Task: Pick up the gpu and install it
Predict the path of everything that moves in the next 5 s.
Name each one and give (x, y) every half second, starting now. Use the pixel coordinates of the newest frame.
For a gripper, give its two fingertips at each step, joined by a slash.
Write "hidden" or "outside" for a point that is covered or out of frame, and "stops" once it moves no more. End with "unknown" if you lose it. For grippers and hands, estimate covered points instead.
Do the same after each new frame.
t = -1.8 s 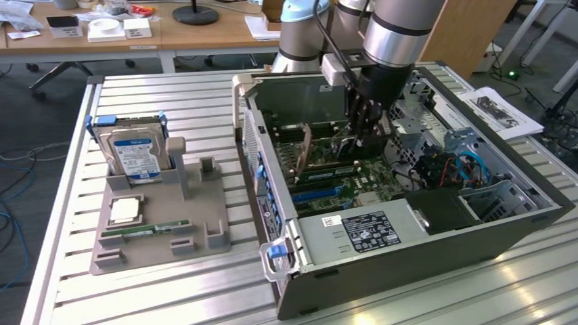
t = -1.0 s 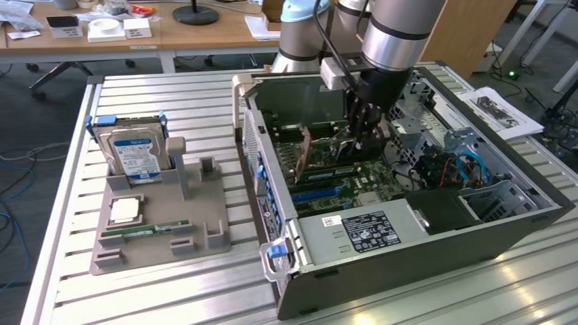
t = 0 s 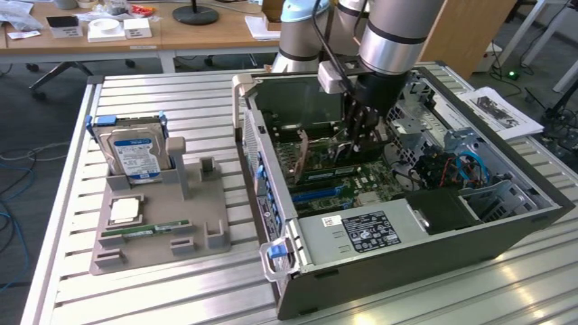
graphics card: (341, 153) (340, 155) (338, 156) (338, 157) (338, 157) (338, 158) (336, 160) (335, 161) stops
gripper: (348, 148)/(351, 155) (346, 150)/(350, 157) (346, 151)/(349, 158) (345, 151)/(349, 158) (344, 151)/(348, 158) (345, 152)/(349, 160) (344, 154)/(348, 161) (343, 155)/(346, 162) stops

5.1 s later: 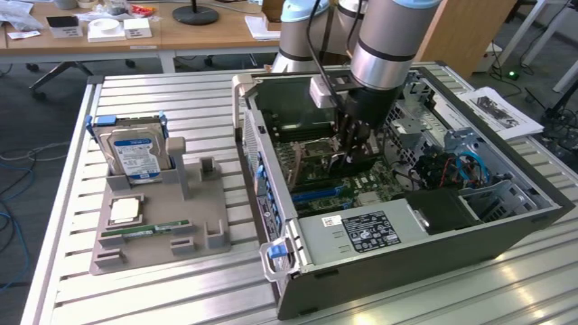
graphics card: (333, 165) (332, 166) (330, 167) (329, 169) (328, 170) (328, 170) (327, 171) stops
gripper: (341, 159)/(345, 166) (340, 159)/(343, 166) (338, 160)/(341, 167) (336, 161)/(340, 168) (336, 162)/(339, 169) (336, 163)/(339, 171) (335, 164)/(339, 171) stops

